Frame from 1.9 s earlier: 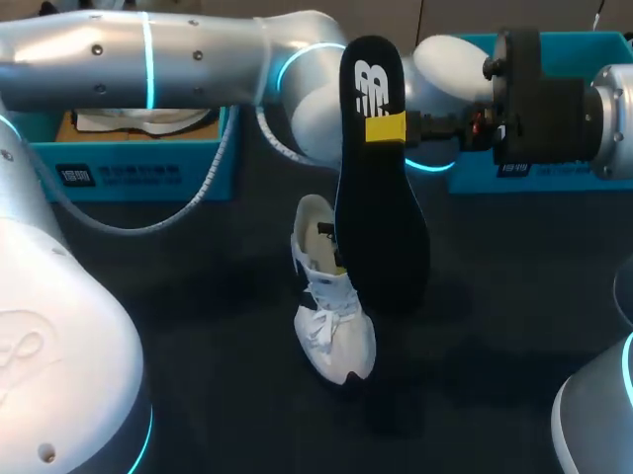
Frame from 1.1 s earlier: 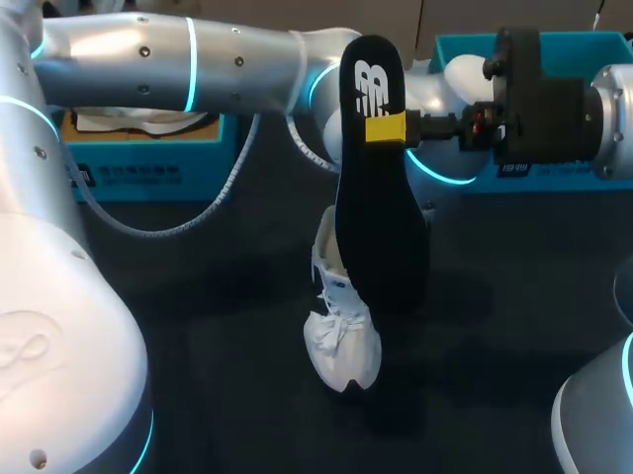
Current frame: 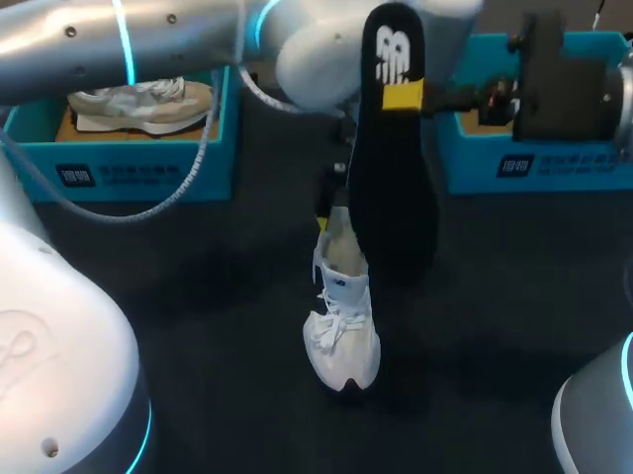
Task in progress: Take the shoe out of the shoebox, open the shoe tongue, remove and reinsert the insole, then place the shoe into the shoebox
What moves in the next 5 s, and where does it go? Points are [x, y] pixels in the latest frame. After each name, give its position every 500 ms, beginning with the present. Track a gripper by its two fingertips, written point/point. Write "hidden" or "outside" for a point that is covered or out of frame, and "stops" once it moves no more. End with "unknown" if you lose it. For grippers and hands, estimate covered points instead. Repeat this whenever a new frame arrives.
black and blue insole: [393, 150] [421, 111] [431, 104] [423, 103] [419, 99] [416, 74] [395, 66] [359, 82] [343, 85] [330, 86] [326, 82]
robot's left gripper: [377, 232]/[325, 228] [355, 177]/[301, 177] [331, 133]/[274, 139] [297, 118]/[240, 131] [292, 116]/[240, 137] [290, 81]/[247, 111] [278, 61]/[249, 102] [284, 43]/[270, 92] [298, 41]/[293, 93] [319, 55]/[318, 90] [329, 76]/[329, 80]
robot's right gripper: [384, 98]/[385, 99] [422, 52]/[422, 52] [442, 51]/[442, 52] [434, 52]/[434, 53] [431, 52]/[431, 53] [430, 27]/[430, 28] [404, 15]/[404, 16] [365, 30]/[365, 32] [341, 33]/[341, 35] [327, 37]/[327, 39] [321, 40]/[321, 42]

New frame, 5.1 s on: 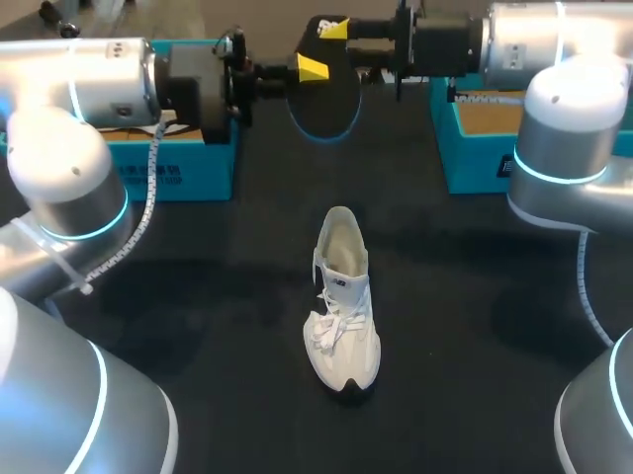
black and blue insole: [325, 81] [309, 77] [304, 73] [303, 70] [304, 72] [306, 77] [310, 83] [312, 86] [313, 86] [315, 103] [323, 119]
robot's left gripper: [328, 75]/[328, 79] [313, 70]/[313, 74] [307, 64]/[307, 68] [307, 63]/[307, 67] [307, 63]/[307, 67] [307, 63]/[307, 68] [312, 68]/[312, 73] [313, 83]/[313, 87] [314, 80]/[314, 85] [319, 95]/[318, 98] [326, 106]/[325, 106]
robot's right gripper: [321, 39]/[321, 46] [349, 26]/[349, 74] [387, 50]/[390, 98] [398, 48]/[401, 97] [451, 64]/[454, 113] [459, 54]/[461, 102] stops

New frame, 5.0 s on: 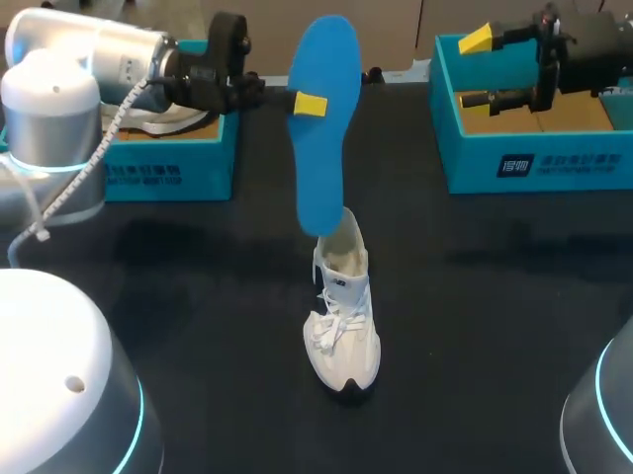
black and blue insole: [323, 119] [326, 128] [333, 135] stops
robot's left gripper: [326, 106]/[325, 106] [326, 104]/[326, 102] [335, 101]/[335, 98] [341, 108]/[341, 105] stops
robot's right gripper: [459, 53]/[460, 102] [459, 53]/[460, 102] [449, 63]/[459, 108] [441, 55]/[466, 99] [421, 51]/[461, 89] [380, 54]/[433, 82] [352, 58]/[414, 74] [325, 59]/[392, 64] [309, 65]/[377, 59] [300, 65]/[369, 56] [307, 60]/[376, 57]

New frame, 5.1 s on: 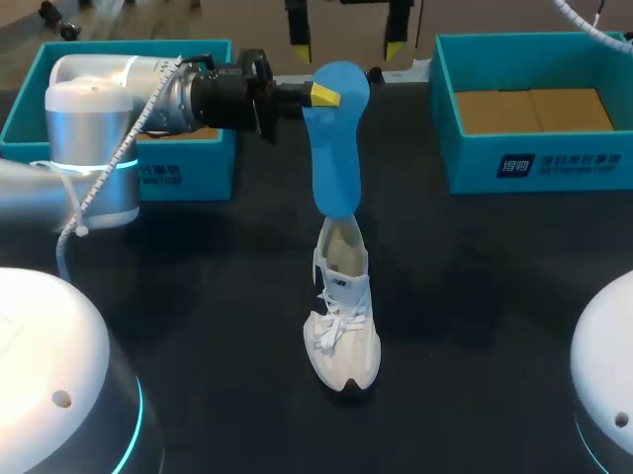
black and blue insole: [336, 137] [336, 137] [336, 137] [336, 137] [336, 137] [336, 137] [336, 137] [336, 137] [333, 132] [330, 109] [326, 91]
robot's left gripper: [339, 104]/[339, 101] [339, 104]/[339, 101] [339, 104]/[339, 101] [339, 104]/[339, 101] [339, 104]/[339, 101] [339, 104]/[339, 101] [339, 104]/[339, 101] [339, 104]/[339, 101] [336, 105]/[335, 103] [332, 93]/[332, 92] [329, 86]/[329, 87]
robot's right gripper: [312, 60]/[381, 58] [335, 56]/[404, 60] [363, 54]/[429, 66] [384, 57]/[441, 81] [397, 70]/[441, 104] [418, 83]/[442, 123] [426, 97]/[433, 141] [427, 105]/[429, 149] stops

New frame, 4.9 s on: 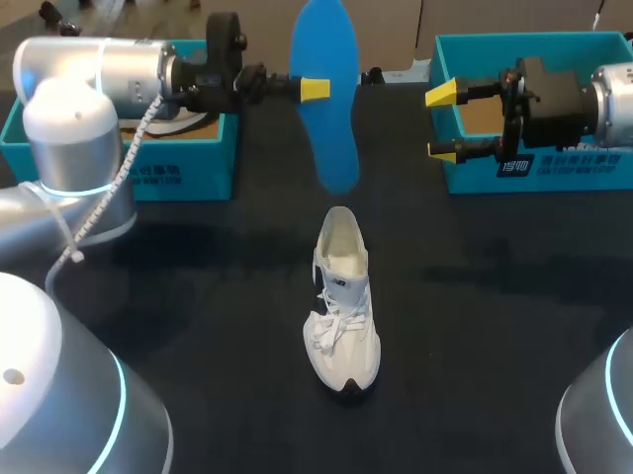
black and blue insole: [326, 91] [326, 90] [325, 92] [325, 102] [324, 113] [328, 104] [331, 102] [337, 105] [348, 108] [360, 109] [370, 109]
robot's left gripper: [329, 86]/[329, 87] [329, 88]/[329, 91] [329, 98]/[329, 101] [328, 112]/[328, 116] [326, 115]/[326, 118] [326, 118]/[327, 120] [334, 119]/[334, 121] [334, 121]/[334, 122] [348, 122]/[348, 123] [364, 122]/[363, 124] [373, 121]/[373, 122]
robot's right gripper: [426, 104]/[429, 148] [426, 103]/[428, 147] [426, 104]/[428, 148] [426, 103]/[429, 147] [426, 103]/[429, 147] [426, 103]/[429, 147] [418, 108]/[421, 151] [403, 113]/[408, 151] [387, 120]/[393, 152] [381, 130]/[385, 147] [380, 137]/[382, 145]

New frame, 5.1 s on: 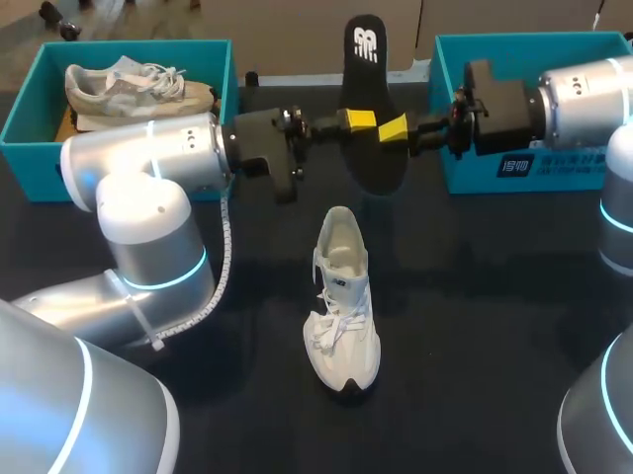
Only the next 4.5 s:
black and blue insole: [372, 109] [376, 107] [376, 111] [378, 112] [382, 101] [381, 95] [380, 89] [379, 93] [374, 104] [362, 124]
robot's left gripper: [374, 121]/[374, 122] [379, 120]/[379, 121] [378, 119]/[377, 124] [355, 106]/[351, 135] [320, 113]/[315, 148] [318, 112]/[312, 147] [298, 115]/[295, 166] [291, 129]/[283, 184] [296, 133]/[283, 188] [288, 161]/[272, 214]
robot's right gripper: [379, 137]/[381, 145] [378, 140]/[379, 143] [377, 142]/[377, 143] [380, 138]/[380, 140] [386, 134]/[386, 135] [386, 133]/[386, 134] [379, 135]/[379, 135] [378, 143]/[378, 143] [378, 148]/[378, 147] [365, 172]/[365, 171]

